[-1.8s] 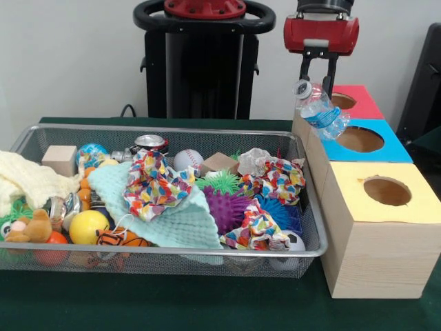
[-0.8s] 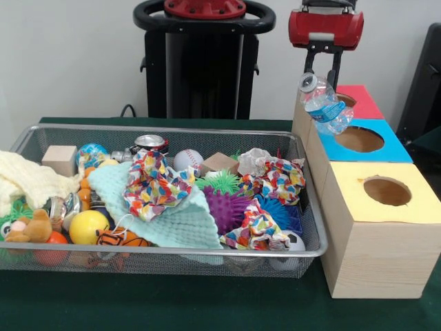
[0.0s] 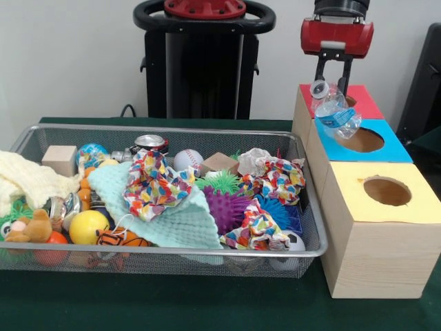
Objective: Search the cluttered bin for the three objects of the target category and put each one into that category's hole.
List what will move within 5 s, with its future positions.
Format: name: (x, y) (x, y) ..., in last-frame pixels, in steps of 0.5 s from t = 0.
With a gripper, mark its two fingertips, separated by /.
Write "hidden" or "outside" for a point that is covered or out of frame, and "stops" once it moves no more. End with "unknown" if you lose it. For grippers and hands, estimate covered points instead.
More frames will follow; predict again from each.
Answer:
clear plastic bottle with blue label: (336, 112) (332, 111) (334, 112) (335, 113) (334, 114) (337, 114) (342, 114) (345, 115) (347, 118) (348, 123) (351, 130)
gripper: (329, 98)/(317, 97) (326, 98)/(314, 97) (328, 99)/(317, 97) (329, 100)/(318, 98) (328, 101)/(317, 99) (331, 102)/(319, 100) (337, 102)/(326, 100) (339, 102)/(328, 100) (341, 106)/(330, 104) (342, 111)/(332, 109) (344, 113)/(334, 111)

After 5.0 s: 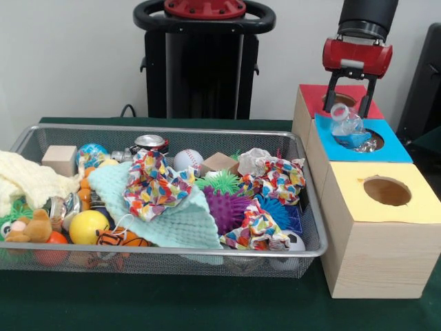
gripper: (348, 114)/(330, 110) (352, 114)/(327, 109) (353, 115)/(328, 110) (360, 105)/(333, 101) (367, 89)/(339, 85) (338, 106)/(310, 102) (242, 138)/(216, 135) (179, 137)/(156, 137) (169, 139)/(146, 142) (163, 156)/(141, 161) (163, 162)/(141, 168)

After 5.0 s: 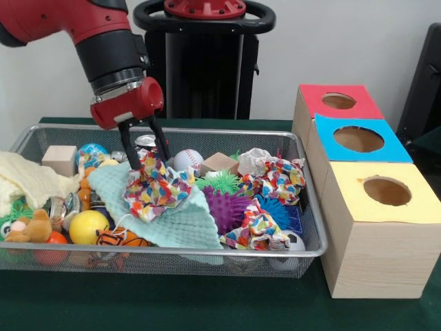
gripper: (163, 162)/(141, 168) (139, 161)/(117, 168) (109, 164)/(88, 171) (105, 178)/(81, 181) (121, 179)/(96, 176) (85, 164)/(61, 156) (52, 173)/(30, 165) (62, 199)/(40, 192) (48, 205)/(48, 205) (49, 204)/(49, 204) (62, 199)/(62, 199)

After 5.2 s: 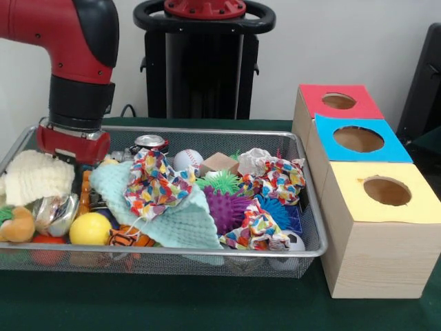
pale yellow cloth: (37, 178) (66, 183) (120, 185) (151, 183) (144, 186) (120, 192) (86, 188) (81, 186) (96, 182) (111, 179) (108, 184)
mint green cloth: (162, 213) (166, 213) (175, 215) (182, 213) (180, 215) (173, 215) (163, 212) (163, 211) (165, 213) stops
crumpled multicolored paper: (156, 185) (158, 185) (170, 185) (187, 179) (183, 179) (169, 186) (149, 187) (146, 188) (152, 188) (158, 188) (157, 189)
crushed silver can: (56, 214) (72, 226) (72, 225) (72, 225) (72, 225) (70, 225) (66, 225) stops
gripper: (67, 198)/(67, 198) (91, 197)/(91, 197) (158, 192)/(158, 192) (188, 183)/(188, 183) (185, 183)/(166, 179) (155, 196)/(130, 191) (110, 199)/(92, 193) (114, 193)/(95, 188) (141, 181)/(119, 178) (151, 152)/(128, 150) (148, 136)/(124, 134)

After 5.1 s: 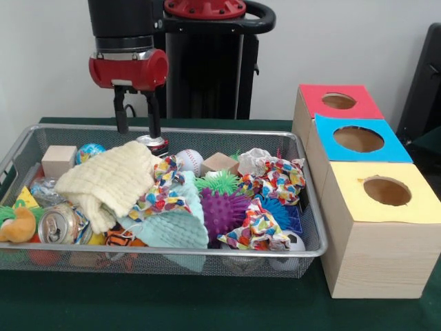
gripper: (148, 136)/(124, 134) (143, 135)/(119, 133) (103, 140)/(84, 137) (85, 153)/(69, 149) (98, 172)/(83, 169) (96, 179)/(80, 176) (93, 179)/(77, 176) (89, 179)/(73, 176) (76, 176)/(56, 172) (46, 178)/(20, 174) (50, 191)/(20, 186)

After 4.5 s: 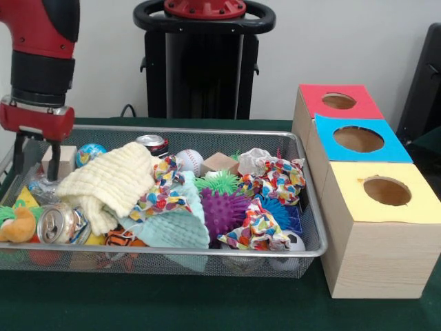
gripper: (46, 178)/(20, 174) (50, 191)/(20, 186) (35, 193)/(7, 188) (12, 182)/outside outside outside outside (9, 164)/outside (18, 171)/outside (28, 176)/(2, 167) (54, 173)/(30, 165)

